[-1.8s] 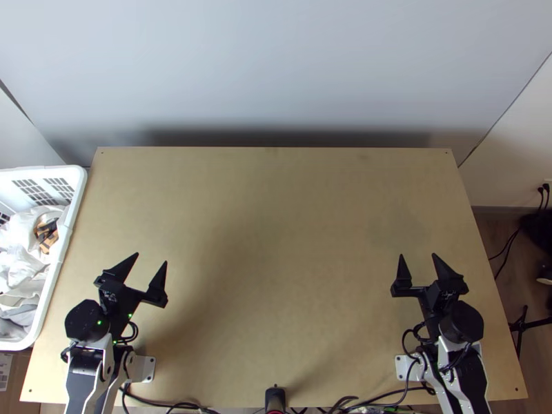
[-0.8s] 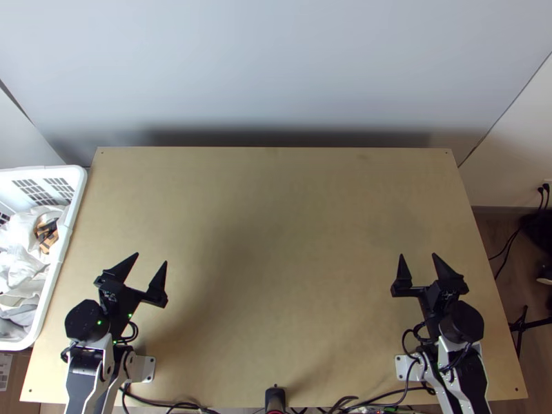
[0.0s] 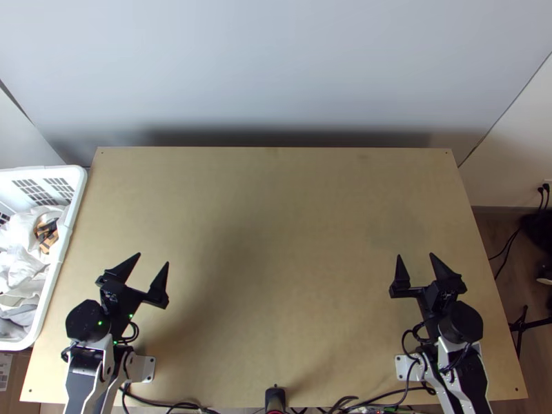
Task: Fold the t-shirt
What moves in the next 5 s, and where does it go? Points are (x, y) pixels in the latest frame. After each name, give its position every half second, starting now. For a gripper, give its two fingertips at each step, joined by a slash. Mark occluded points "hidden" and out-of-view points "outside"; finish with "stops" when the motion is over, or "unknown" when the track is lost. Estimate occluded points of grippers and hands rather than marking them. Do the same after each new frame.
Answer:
white printed t-shirt: (28, 254) (28, 254) (28, 254) (28, 254) (28, 254) (28, 254) (28, 254) (28, 254) (27, 253) (25, 230) (46, 203)
robot's left gripper: (144, 256)/(173, 266) (152, 254)/(180, 266) (153, 246)/(182, 252) (113, 250)/(143, 244) (25, 257)/(55, 238) (9, 270)/(33, 249) outside/(15, 274) outside/(12, 299) (11, 303)/(13, 301) outside (34, 135)/(34, 135)
robot's right gripper: (395, 255)/(430, 253) (396, 249)/(431, 245) (390, 225)/(426, 220) (389, 233)/(425, 226) (382, 238)/(416, 228) (380, 244)/(413, 233) (383, 249)/(416, 239) (385, 248)/(418, 240) (387, 250)/(421, 242) stops

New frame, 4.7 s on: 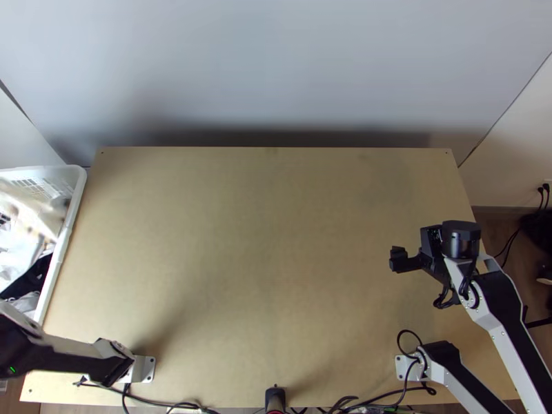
white printed t-shirt: (24, 216) (61, 194) (113, 200) (174, 225) (231, 243) (247, 248) (251, 251) stops
robot's left gripper: outside (58, 120)/(58, 120) (186, 147)/(186, 147) (296, 202)/(296, 202) (367, 253)/(367, 253) (393, 286)/(401, 301) (346, 203)/(368, 220) (299, 163)/(325, 174) (333, 214)/(354, 233) (328, 228)/(348, 249) (248, 174)/(272, 188)
robot's right gripper: (389, 248)/(423, 240) (390, 249)/(423, 243) (390, 248)/(424, 241) (400, 241)/(436, 236) (415, 232)/(451, 231) (442, 230)/(481, 234) (440, 225)/(479, 228) (425, 219)/(463, 220) (421, 224)/(458, 224) (409, 229)/(444, 228) (356, 232)/(384, 218)

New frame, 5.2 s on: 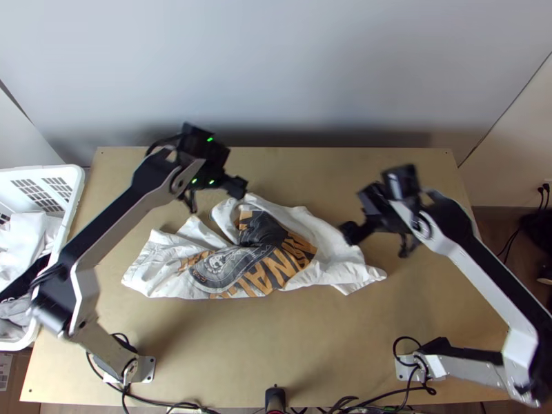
white printed t-shirt: (250, 253) (250, 253) (250, 253) (250, 253) (250, 253) (252, 252) (259, 247) (273, 234) (277, 233) stops
robot's left gripper: (221, 173)/(246, 188) (174, 193)/(201, 205) (155, 211)/(184, 222) (145, 225)/(175, 236) (143, 225)/(172, 236) (144, 226)/(173, 237) (144, 230)/(174, 241) (149, 239)/(177, 249) (146, 239)/(172, 237) (154, 247)/(175, 238) (159, 257)/(180, 247)
robot's right gripper: (334, 229)/(359, 209) (298, 220)/(318, 196) (258, 208)/(272, 181) (229, 206)/(243, 181) (227, 219)/(240, 197) (239, 213)/(243, 207) (267, 185)/(268, 184) (305, 162)/(306, 162) (314, 165)/(315, 164) stops

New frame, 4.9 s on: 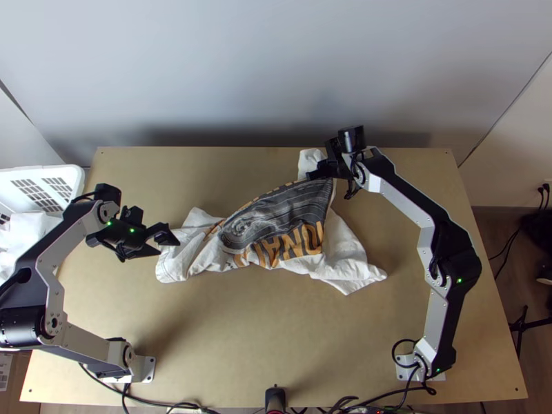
white printed t-shirt: (278, 233) (278, 233) (278, 233) (278, 230) (278, 210) (280, 166) (292, 179) (288, 231) (263, 255) (239, 262) (240, 261)
robot's left gripper: (159, 256)/(180, 246) (157, 258)/(178, 249) (163, 253)/(183, 246) (170, 242)/(170, 242) (154, 201)/(154, 201) (127, 143)/(127, 143) (116, 132)/(116, 132) (121, 177)/(121, 177) (130, 188)/(130, 188) (134, 185)/(134, 185) (135, 184)/(135, 184)
robot's right gripper: (316, 165)/(317, 164) (317, 164)/(318, 164) (316, 165)/(317, 165) (316, 167)/(317, 167) (326, 139)/(328, 139) (375, 91)/(377, 90) (452, 97)/(454, 96) (446, 175)/(448, 174) (378, 234)/(382, 233) (345, 232)/(374, 225) (310, 224)/(335, 223)

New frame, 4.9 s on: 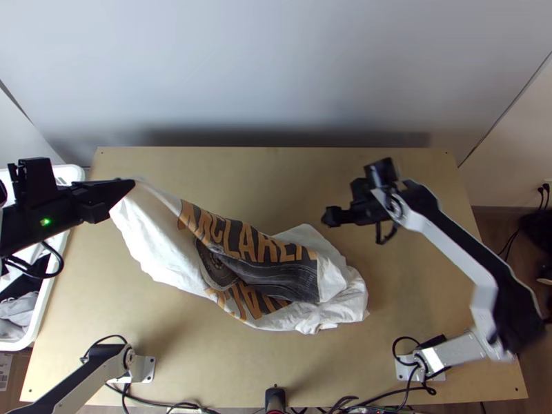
white printed t-shirt: (240, 261) (240, 261) (240, 261) (240, 261) (241, 256) (249, 231) (258, 219) (268, 228) (278, 237) (291, 298) (291, 321)
robot's left gripper: (135, 184)/(135, 184) (135, 184)/(135, 184) (135, 183)/(135, 183) (134, 183)/(134, 183) (133, 183)/(133, 183) (114, 163)/(114, 163) (71, 119)/(71, 119) (21, 97)/(21, 97) outside (40, 259)/(40, 259) (76, 314)/(76, 314)
robot's right gripper: (317, 222)/(342, 220) (296, 236)/(318, 235) (292, 229)/(312, 226) (292, 230)/(311, 227) (305, 220)/(305, 220) (343, 152)/(344, 151) (419, 115)/(420, 115) (518, 96)/(520, 95) outside outside (516, 259)/(517, 258)

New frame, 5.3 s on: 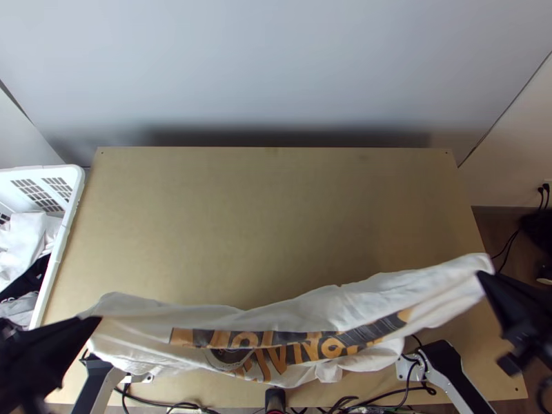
white printed t-shirt: (289, 329) (276, 310) (277, 293) (281, 274) (288, 256) (291, 242) (291, 236) stops
robot's left gripper: (103, 309)/(103, 309) (134, 256)/(134, 256) (165, 224)/(165, 224) (183, 197)/(183, 197) (190, 180)/(190, 180) (197, 168)/(197, 168) (197, 164)/(202, 164) (186, 157)/(208, 157) (189, 203)/(212, 209) (197, 263)/(218, 282) (207, 281)/(221, 307)
robot's right gripper: (476, 268)/(477, 267) (413, 237)/(414, 237) (380, 199)/(381, 199) (377, 169)/(378, 169) (378, 154)/(379, 154) (371, 138)/(372, 138) (364, 131)/(368, 132) (364, 123)/(388, 128) (376, 174)/(405, 175) (366, 241)/(394, 234) (371, 259)/(397, 260)

